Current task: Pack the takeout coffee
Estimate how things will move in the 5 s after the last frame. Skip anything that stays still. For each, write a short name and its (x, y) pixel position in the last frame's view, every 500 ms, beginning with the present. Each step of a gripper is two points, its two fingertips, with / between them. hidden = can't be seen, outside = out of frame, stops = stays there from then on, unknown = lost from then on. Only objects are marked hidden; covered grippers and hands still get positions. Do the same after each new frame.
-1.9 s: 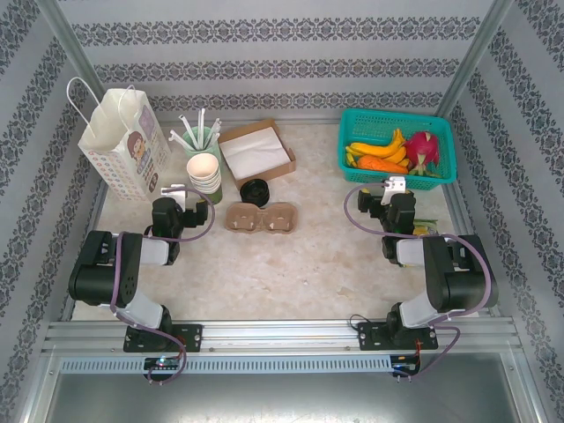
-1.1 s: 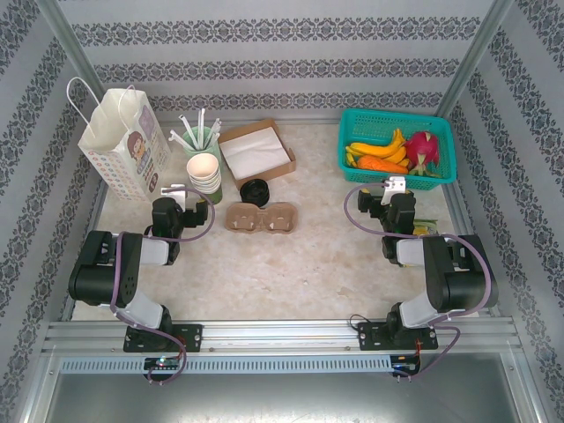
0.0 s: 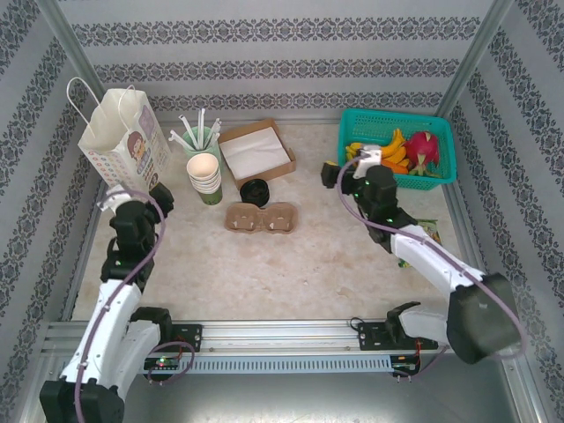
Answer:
green paper cup: (204, 173) (204, 173) (204, 173) (204, 173) (207, 174) (208, 173) (205, 164) (209, 164) (219, 171) (237, 197) (255, 223)
robot's left gripper: (130, 207)/(157, 187) (162, 182)/(188, 162) (181, 172)/(197, 167) (187, 173)/(194, 171) (191, 172)/(191, 172) (194, 171)/(194, 171) (187, 164)/(187, 164) (177, 149)/(178, 149) (202, 169)/(202, 169) (241, 216)/(242, 216) (258, 230)/(258, 231)
robot's right gripper: (329, 162)/(359, 163) (296, 152)/(323, 161) (293, 164)/(317, 176) (292, 163)/(317, 175) (293, 164)/(317, 176) (293, 162)/(318, 174) (294, 164)/(321, 174) (305, 156)/(332, 165) (309, 164)/(337, 172) (309, 190)/(336, 199) (308, 196)/(334, 207)

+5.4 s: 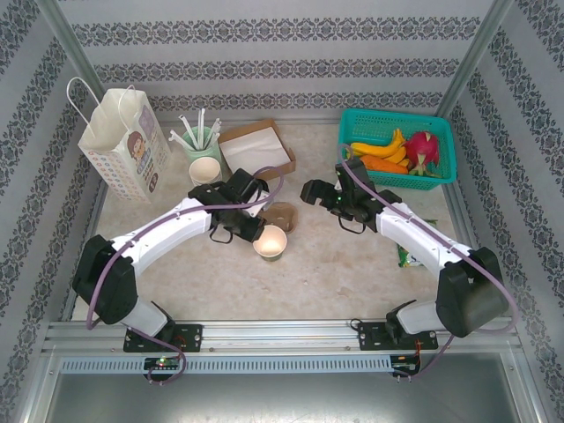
robot's left gripper: (258, 233)/(259, 234) (260, 235)/(265, 237) (261, 230)/(271, 236) (255, 219)/(274, 228) (228, 193)/(254, 191) (199, 189)/(223, 174) (182, 199)/(207, 181) (175, 202)/(203, 185) (170, 206)/(198, 188) (172, 208)/(199, 191) (178, 205)/(206, 190)
robot's right gripper: (306, 194)/(332, 205) (301, 191)/(327, 201) (300, 187)/(326, 196) (294, 176)/(321, 184) (273, 171)/(295, 175) (264, 182)/(280, 182) (259, 189)/(274, 188) (261, 188)/(273, 186) (263, 189)/(272, 188) (263, 189)/(271, 187) (267, 184)/(270, 184)

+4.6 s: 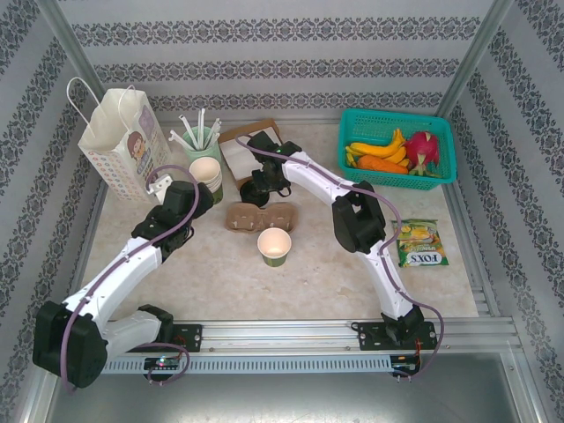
black plastic cup lid: (254, 192) (254, 180) (257, 164) (257, 146) (257, 139) (257, 134) (259, 127) (259, 118) (263, 111) (265, 113) (267, 115)
robot's left gripper: (173, 208)/(201, 191) (182, 202)/(210, 188) (217, 173)/(244, 168) (233, 163)/(249, 157) (245, 153)/(252, 150) (248, 146)/(254, 145) (250, 141)/(252, 141) (246, 127)/(247, 127) (252, 119)/(253, 119) (254, 120)/(255, 120) (255, 122)/(256, 123)
robot's right gripper: (264, 189)/(271, 187) (269, 183)/(272, 182) (273, 161)/(276, 160) (272, 145)/(275, 146) (272, 141)/(275, 141) (271, 138)/(275, 139) (266, 137)/(278, 140) (277, 109)/(288, 127) (263, 102)/(262, 122) (262, 102)/(261, 116) (269, 101)/(268, 109)

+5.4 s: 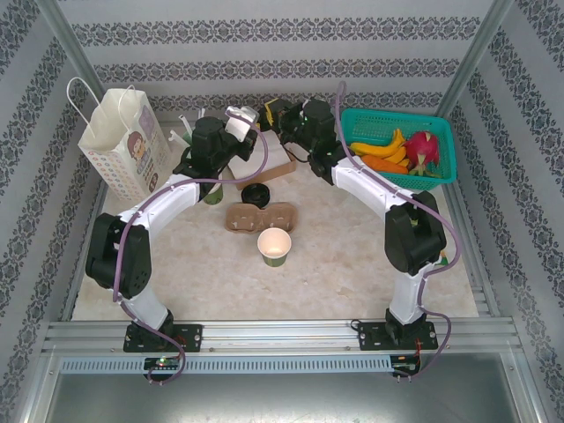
black plastic cup lid: (268, 116) (286, 109) (294, 118) (281, 141) (271, 151) (267, 153) (266, 152) (267, 154) (267, 154) (268, 161) (268, 171)
robot's left gripper: (256, 124)/(256, 125) (241, 120)/(264, 134) (237, 134)/(257, 141) (249, 136)/(258, 148) (254, 140)/(256, 151) (260, 142)/(260, 152) (261, 147)/(261, 158) (261, 146)/(261, 156) (262, 146)/(262, 149) (262, 142)/(262, 142) (255, 154)/(255, 154)
robot's right gripper: (269, 104)/(269, 107) (279, 100)/(279, 101) (286, 124)/(287, 124) (282, 153)/(281, 152) (275, 164)/(275, 163) (270, 168)/(270, 167) (270, 169)/(269, 168) (270, 172)/(269, 171) (269, 173)/(268, 171) (269, 175)/(267, 164) (295, 154)/(323, 148)

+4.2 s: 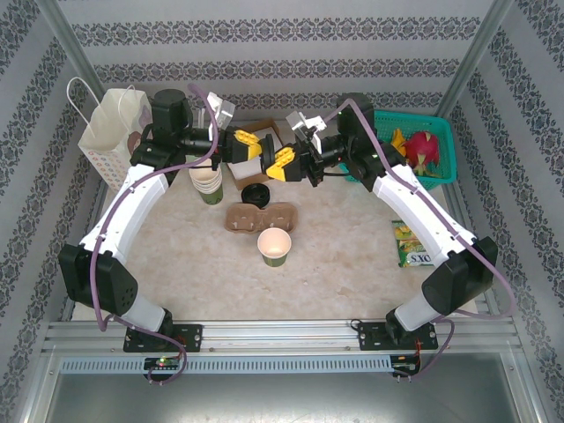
green paper cup: (274, 248) (274, 248) (274, 248) (274, 248) (274, 248) (274, 248) (274, 249) (275, 249) (279, 248) (286, 248) (279, 245)
black plastic cup lid: (267, 154) (268, 165) (269, 175) (271, 222) (272, 236) (272, 244) (274, 243) (274, 243) (277, 242) (281, 241) (277, 239)
robot's left gripper: (262, 147)/(262, 148) (256, 137)/(256, 137) (255, 178)/(255, 178) (258, 218)/(258, 218) (259, 238)/(259, 238) (261, 241)/(261, 241) (262, 239)/(262, 239) (263, 239)/(263, 239) (265, 242)/(265, 242) (268, 240)/(269, 240) (265, 236)/(265, 236)
robot's right gripper: (268, 173)/(267, 172) (269, 171)/(281, 147) (319, 163)/(347, 165) (314, 196)/(337, 206) (295, 216)/(314, 225) (283, 224)/(302, 230) (276, 227)/(295, 231) (275, 229)/(293, 233) (271, 229)/(289, 232) (285, 223)/(301, 228) (277, 228)/(293, 232)

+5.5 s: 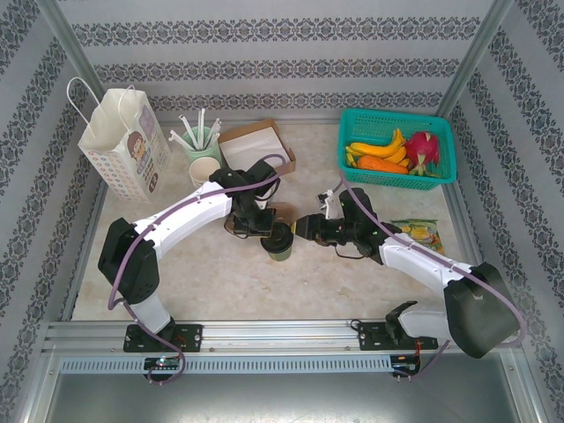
robot's right gripper: (292, 230)/(299, 233) (288, 235)/(292, 237) (289, 236)/(292, 238) (290, 236)/(293, 237) (291, 238)/(294, 239) (290, 234)/(296, 235) (286, 219)/(295, 223) (285, 222)/(294, 227) (276, 221)/(284, 225) (267, 223)/(276, 228) (282, 210)/(302, 220)

